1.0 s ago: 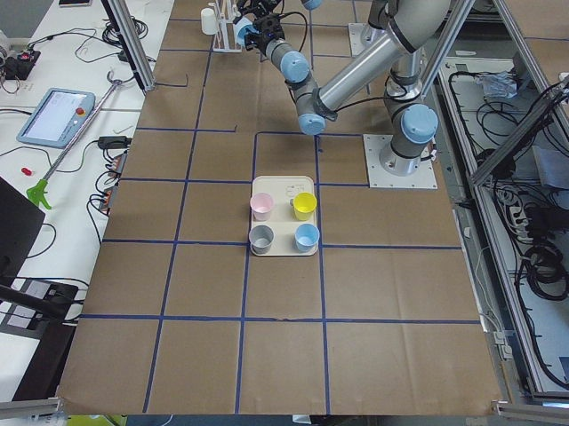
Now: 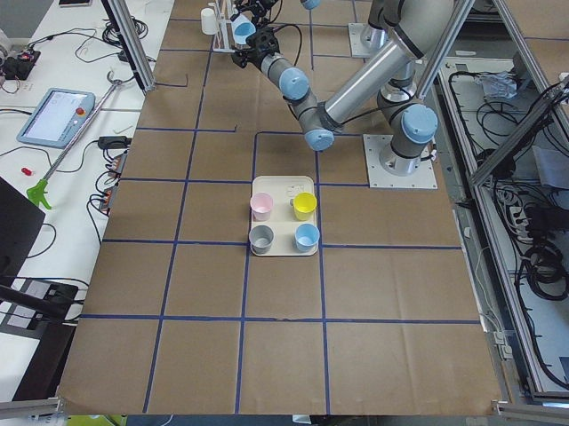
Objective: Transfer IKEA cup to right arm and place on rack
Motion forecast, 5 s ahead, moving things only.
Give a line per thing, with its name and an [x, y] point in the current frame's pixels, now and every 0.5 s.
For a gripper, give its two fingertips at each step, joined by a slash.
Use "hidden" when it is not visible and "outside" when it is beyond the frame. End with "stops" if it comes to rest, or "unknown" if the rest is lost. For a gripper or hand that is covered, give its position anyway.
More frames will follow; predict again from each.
light blue cup: [243, 29] [234, 18] [225, 6] hidden hidden hidden hidden hidden hidden [213, 3] [213, 3]
robot's left gripper: [234, 47]/[256, 35] [213, 69]/[231, 52] [193, 82]/[205, 64] [208, 76]/[217, 59] [245, 77]/[251, 59] [254, 77]/[259, 59] stops
robot's right gripper: [233, 22]/[243, 35] [224, 10]/[233, 22] outside outside outside outside outside outside outside outside outside

